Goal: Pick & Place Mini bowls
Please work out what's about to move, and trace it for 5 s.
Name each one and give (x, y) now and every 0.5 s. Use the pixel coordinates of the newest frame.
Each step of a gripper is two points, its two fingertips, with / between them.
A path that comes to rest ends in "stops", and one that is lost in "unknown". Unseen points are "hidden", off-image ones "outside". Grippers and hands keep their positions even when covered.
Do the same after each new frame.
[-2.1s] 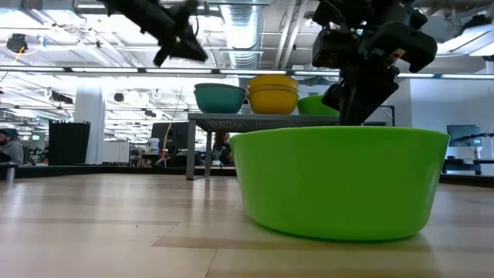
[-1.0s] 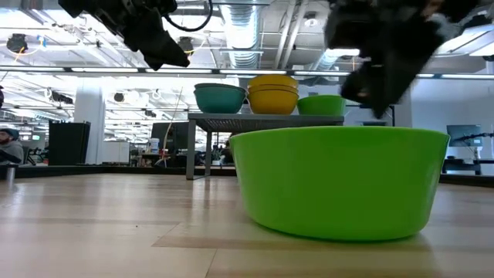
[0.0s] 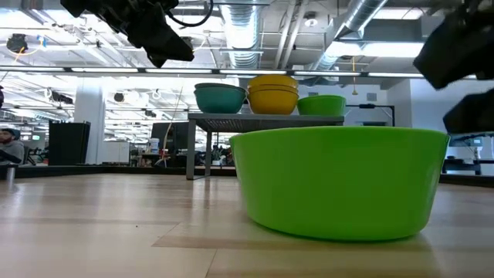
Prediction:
teal mini bowl: hidden (491, 120) (310, 127) hidden hidden hidden hidden hidden hidden hidden (276, 127)
robot's left gripper: (191, 59)/(189, 54) (195, 54)/(193, 49) (197, 52)/(195, 47) (216, 62)/(212, 58) (251, 98)/(243, 97) (259, 105)/(250, 105) (263, 114)/(253, 115) (266, 112)/(256, 113) (274, 140)/(264, 146) (268, 164)/(261, 169) (265, 136)/(264, 136)
robot's right gripper: outside outside (326, 127)/(326, 128) (317, 157)/(318, 158) (319, 171)/(321, 172) (290, 151)/(293, 154) (274, 125)/(277, 129) (310, 53)/(311, 57) (331, 54)/(330, 59) (319, 54)/(318, 59) (320, 54)/(318, 60)

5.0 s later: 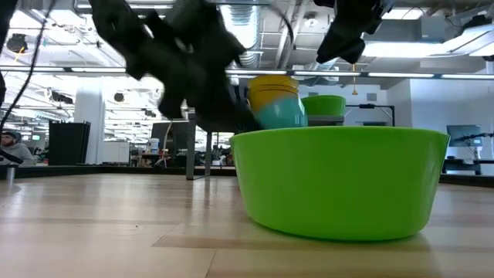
teal mini bowl: (276, 127) (213, 42) (210, 62) (210, 73) (211, 75) (212, 75) (214, 78) (216, 81) stops
green mini bowl: (339, 182) (339, 182) (339, 182) (339, 182) (339, 182) (339, 182) (339, 182) (339, 182) (339, 182) (339, 182) (332, 162)
robot's left gripper: (265, 136)/(264, 136) (216, 44)/(216, 44) (210, 62)/(210, 62) (211, 76)/(211, 77) (211, 76)/(211, 77) (213, 75)/(213, 76) (212, 77)/(213, 78) (213, 74)/(214, 77) (215, 68)/(216, 74) (217, 41)/(218, 45) (217, 31)/(217, 31)
robot's right gripper: (320, 54)/(318, 60) (314, 85)/(312, 90) (304, 94)/(303, 98) (303, 95)/(303, 98) (303, 95)/(303, 98) (303, 94)/(303, 98) (303, 94)/(303, 98) (303, 94)/(302, 98) (303, 94)/(302, 98) (302, 105)/(299, 111) (332, 145)/(321, 159)

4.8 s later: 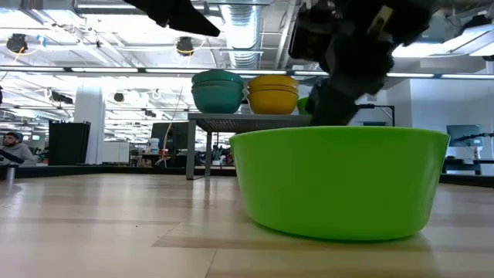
green mini bowl: (339, 182) (321, 133) (315, 185) (332, 183) (353, 81) (336, 58) (330, 73) (321, 94) (321, 102) stops
robot's left gripper: (217, 34)/(218, 34) (217, 32)/(217, 32) (216, 32)/(217, 32) (216, 33)/(216, 33) (216, 34)/(216, 34) (216, 34)/(216, 34) (216, 34)/(216, 34) (216, 34)/(216, 34) (216, 34)/(216, 34) (208, 34)/(211, 35) (155, 23)/(155, 16)
robot's right gripper: (315, 119)/(308, 133) (333, 154)/(322, 169) (319, 101)/(307, 129) (320, 172)/(314, 186) (331, 113)/(331, 113) (336, 50)/(336, 50) (343, 70)/(343, 70) (331, 92)/(331, 92) (330, 92)/(332, 93) (327, 64)/(329, 65) (354, 41)/(354, 44)

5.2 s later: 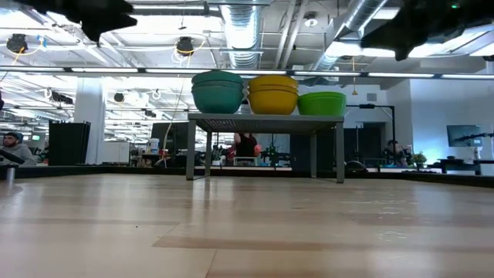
robot's left gripper: (139, 25)/(136, 14) (120, 22)/(110, 8) (125, 30)/(113, 18) stops
robot's right gripper: (361, 42)/(360, 45) (396, 10)/(391, 15) (403, 28)/(397, 32) (396, 37)/(390, 41) (386, 53)/(382, 56) stops

